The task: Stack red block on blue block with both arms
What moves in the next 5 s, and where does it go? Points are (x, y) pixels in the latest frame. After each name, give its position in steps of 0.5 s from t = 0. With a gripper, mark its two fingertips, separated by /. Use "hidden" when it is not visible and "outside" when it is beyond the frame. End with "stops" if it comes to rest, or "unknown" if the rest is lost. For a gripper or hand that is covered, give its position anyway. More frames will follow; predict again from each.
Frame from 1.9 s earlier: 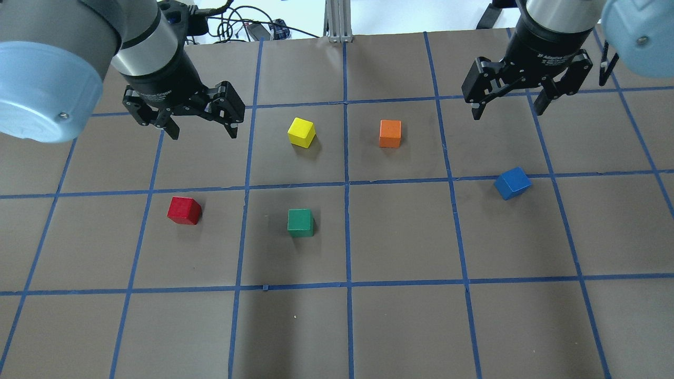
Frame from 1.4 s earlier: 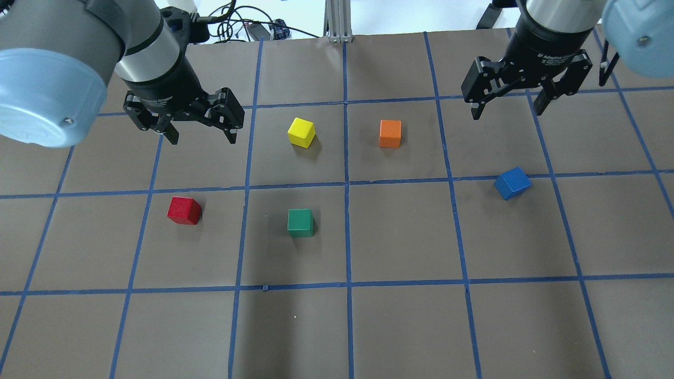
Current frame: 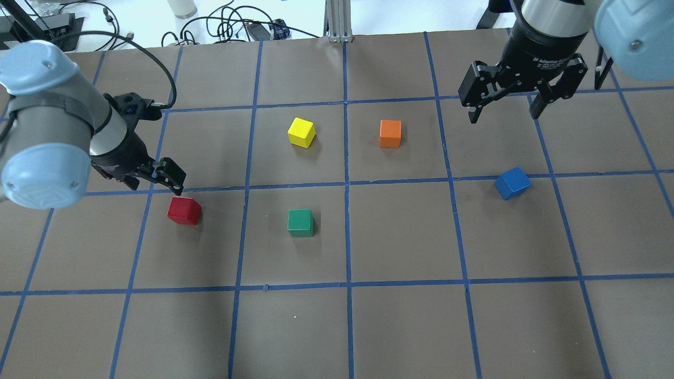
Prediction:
red block: (184, 211) (184, 211) (184, 211) (184, 213) (181, 179) (255, 155) (322, 154) (357, 169) (365, 182) (369, 187) (369, 187)
robot's left gripper: (138, 186)/(179, 191) (155, 208)/(191, 216) (162, 211)/(195, 217) (168, 212)/(189, 215) (164, 185)/(187, 187) (238, 150)/(261, 149) (317, 156)/(340, 155) (350, 176)/(372, 177) (355, 187)/(379, 188) (330, 170)/(370, 172) (243, 134)/(287, 134)
robot's right gripper: (474, 118)/(530, 114) (474, 118)/(530, 114) (474, 120)/(530, 116) (474, 121)/(530, 117) (474, 121)/(530, 118) (475, 121)/(531, 117) (475, 120)/(531, 116) (475, 119)/(531, 115) (474, 119)/(531, 115) (474, 119)/(530, 115) (454, 132)/(509, 132)

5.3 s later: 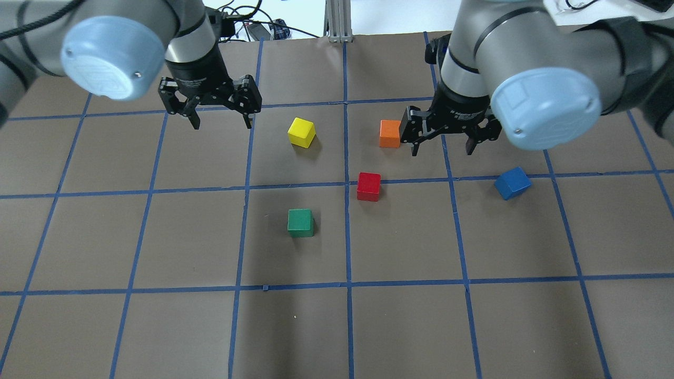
red block: (369, 187) (369, 187) (369, 187) (369, 187) (369, 187) (369, 187) (369, 187) (368, 187) (394, 176) (449, 166) (507, 165)
robot's left gripper: (201, 126)/(249, 125) (179, 125)/(229, 122) (176, 132)/(227, 128) (176, 134)/(227, 131) (175, 137)/(226, 135) (177, 141)/(227, 139) (176, 135)/(227, 133) (175, 133)/(225, 132) stops
robot's right gripper: (418, 150)/(468, 149) (383, 167)/(424, 167) (371, 177)/(411, 182) (360, 181)/(398, 186) (352, 181)/(389, 187) (352, 181)/(389, 187) (352, 181)/(388, 187) (357, 184)/(382, 188) (376, 176)/(399, 178) (435, 164)/(459, 161) (499, 168)/(522, 159)

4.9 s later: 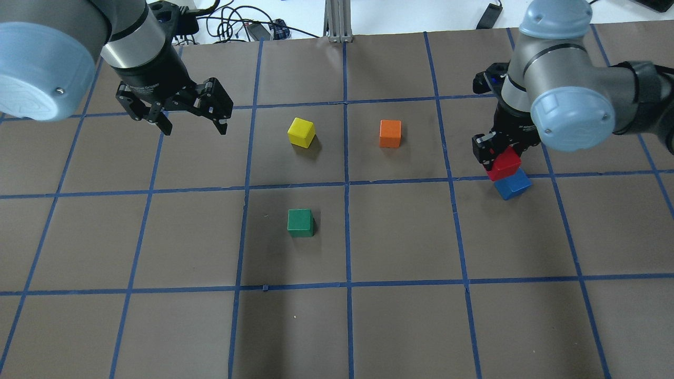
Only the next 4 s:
red block: (503, 163) (526, 171) (524, 169) (522, 170) stops
robot's right gripper: (488, 166)/(512, 158) (514, 175)/(536, 166) (511, 172)/(532, 163) (509, 173)/(530, 164) (509, 174)/(530, 166) (507, 175)/(532, 165) (507, 151)/(546, 137) (473, 122)/(520, 113) (437, 113)/(490, 106)

